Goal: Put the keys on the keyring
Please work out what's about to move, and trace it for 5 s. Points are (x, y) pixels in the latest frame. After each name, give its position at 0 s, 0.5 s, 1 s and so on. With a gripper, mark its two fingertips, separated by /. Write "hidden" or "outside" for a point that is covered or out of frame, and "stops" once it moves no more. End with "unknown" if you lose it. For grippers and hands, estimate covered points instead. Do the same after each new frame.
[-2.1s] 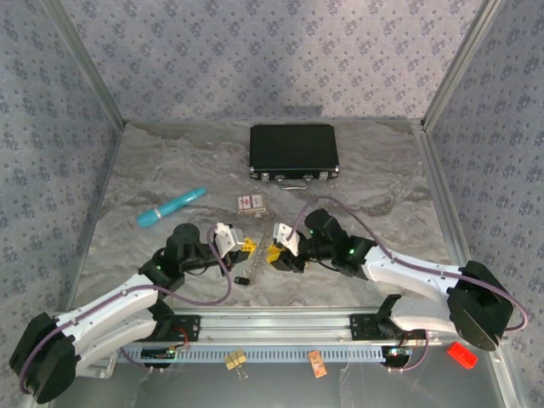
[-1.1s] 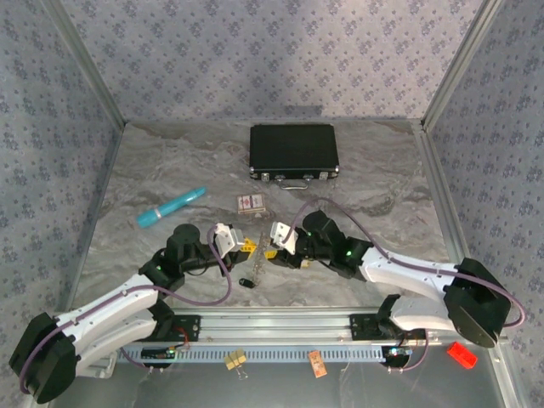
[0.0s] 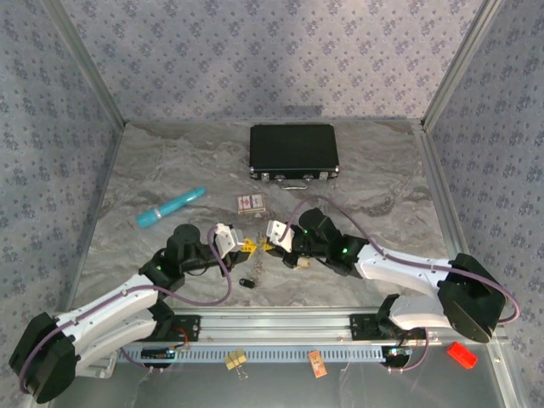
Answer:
large metal keyring: (258, 255) (261, 255) (258, 252) (256, 251) (256, 252) (255, 253) (255, 252) (253, 238) (242, 239) (242, 247) (238, 249)
key with black tag: (247, 283) (251, 283) (250, 279) (251, 280) (254, 284) (256, 288) (256, 287) (263, 259) hidden hidden hidden
robot's left gripper: (256, 247)/(256, 247) (258, 258)/(260, 270) (238, 227)/(244, 237) (250, 240)/(253, 250) (253, 244)/(254, 246) (252, 243)/(253, 247) (251, 244)/(251, 244) (241, 222)/(241, 222) (237, 225)/(237, 225) (240, 235)/(240, 235) (240, 239)/(240, 239)
robot's right gripper: (263, 245)/(263, 245) (264, 243)/(264, 242) (261, 239)/(261, 238) (259, 245)/(259, 245) (255, 244)/(255, 244) (255, 245)/(255, 245) (255, 246)/(255, 235) (248, 255)/(249, 247) (243, 245)/(246, 236) (249, 253)/(251, 246) (249, 249)/(251, 241)

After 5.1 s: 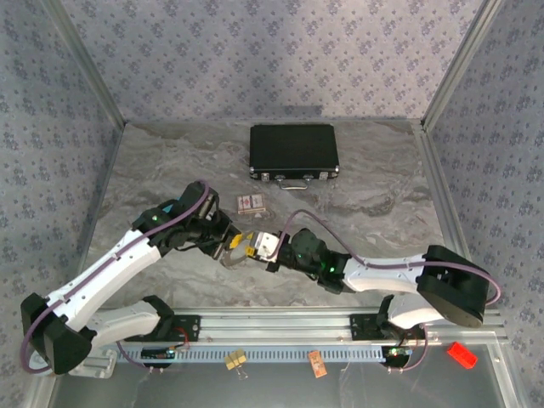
large metal keyring: (237, 249) (239, 249) (243, 249) (251, 248) (255, 252) (257, 253) (260, 253) (264, 255) (264, 256) stops
robot's left gripper: (240, 239)/(240, 239) (241, 239)/(241, 239) (229, 243)/(240, 222) (227, 214)/(239, 223) (250, 238)/(252, 247) (255, 240)/(256, 246) (258, 244)/(258, 244) (261, 242)/(261, 242) (261, 241)/(262, 245) (262, 247)/(262, 247) (265, 253)/(265, 253)
robot's right gripper: (246, 246)/(248, 239) (241, 241)/(242, 236) (244, 236)/(244, 236) (254, 234)/(254, 233) (260, 241)/(260, 241) (260, 245)/(260, 244) (270, 245)/(271, 236) (265, 245)/(265, 238) (264, 244)/(264, 244) (265, 249)/(265, 245) (270, 254)/(271, 243)

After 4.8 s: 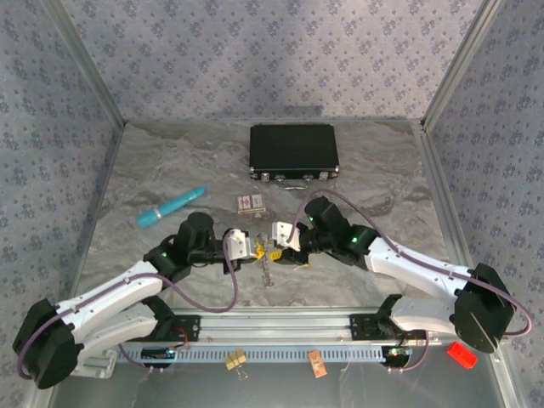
key with yellow tag: (302, 263) (302, 263) hidden hidden hidden (302, 263) (302, 263) (302, 263) (303, 264) (312, 285) (307, 264)
robot's right gripper: (269, 255)/(269, 243) (274, 256)/(274, 245) (275, 254)/(276, 244) (272, 253)/(273, 246) (268, 252)/(269, 246) (309, 242)/(315, 241) (315, 256)/(323, 260) (310, 259)/(314, 261) (312, 261)/(313, 261) (315, 276)/(316, 276) (303, 255)/(303, 255)

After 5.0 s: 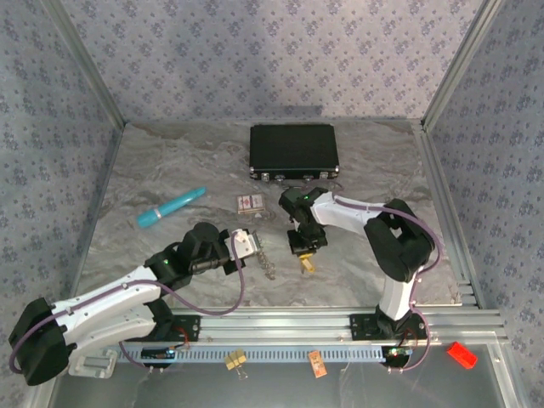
key with yellow tag: (307, 264) (306, 264) (306, 263) (305, 263) hidden (285, 244) (280, 245) (269, 250) (263, 249) (261, 247) (260, 245)
robot's right gripper: (303, 255)/(304, 255) (298, 252)/(305, 251) (299, 254)/(306, 253) (300, 254)/(303, 253) (301, 254)/(302, 254) (292, 239)/(292, 239) (280, 243)/(280, 243) (269, 247)/(269, 247) (265, 246)/(265, 246) (265, 241)/(265, 241) (262, 239)/(262, 239)

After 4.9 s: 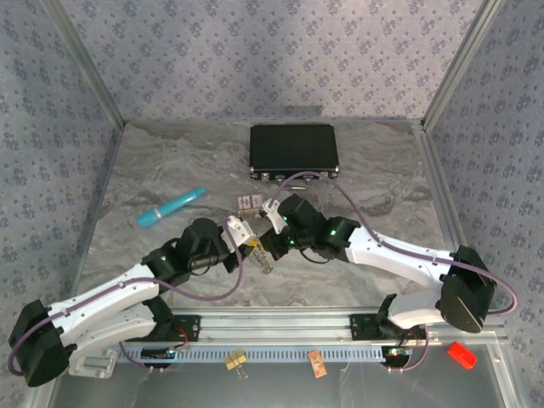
key with yellow tag: (259, 245) (260, 245) (259, 246) (259, 248) (259, 250) (259, 252) (259, 252) stops
robot's left gripper: (255, 242)/(255, 242) (254, 242)/(254, 242) (254, 243)/(254, 243) (259, 243)/(259, 243) (262, 246)/(262, 246) stops
robot's right gripper: (262, 239)/(262, 239) (264, 239)/(264, 239) (263, 242)/(263, 242) (274, 234)/(282, 226) (272, 250)/(274, 240) (267, 248)/(267, 244) (266, 245)/(266, 245) (267, 247)/(267, 246) (271, 250)/(272, 242) (265, 246)/(265, 245) (266, 247)/(266, 247)

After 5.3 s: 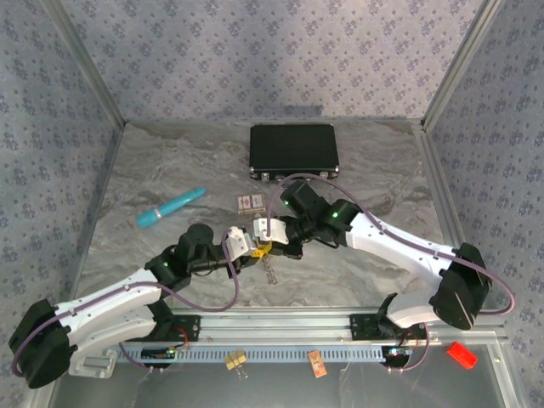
robot's right gripper: (265, 250)/(265, 250) (273, 251)/(274, 241) (272, 249)/(272, 244) (272, 248)/(272, 248) (273, 254)/(274, 247) (270, 253)/(271, 246) (268, 248)/(269, 242) (267, 249)/(267, 249) (267, 249)/(267, 249) stops

